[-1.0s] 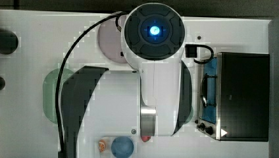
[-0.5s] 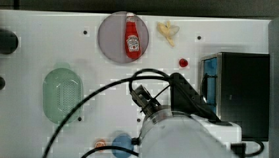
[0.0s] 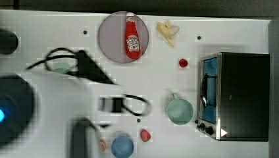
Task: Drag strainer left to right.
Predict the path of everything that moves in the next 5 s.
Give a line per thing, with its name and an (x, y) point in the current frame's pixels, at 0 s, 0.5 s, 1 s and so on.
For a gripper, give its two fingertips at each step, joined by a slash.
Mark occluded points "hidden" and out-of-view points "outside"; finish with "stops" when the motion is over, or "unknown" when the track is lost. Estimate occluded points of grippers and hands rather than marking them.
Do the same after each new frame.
green oval strainer: (63, 95) (63, 95) (63, 95) (63, 95) (65, 94) (66, 94) (72, 92) (83, 92) (96, 92) (118, 92) (135, 94)
gripper: (106, 110)/(85, 85) (53, 121)/(42, 100) (46, 116)/(41, 94) (68, 104)/(67, 87) (79, 107)/(80, 90) (76, 101)/(77, 83) (85, 101)/(87, 84) (98, 101)/(100, 84) (109, 101)/(110, 84) (130, 101)/(132, 83) (145, 106)/(147, 89)

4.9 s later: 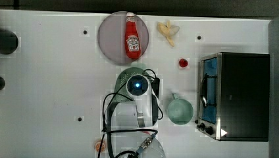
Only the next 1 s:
green oval strainer: (134, 94) (137, 94) (140, 93)
gripper: (143, 105)/(145, 88) (150, 105)/(151, 88) (149, 105)/(148, 87)

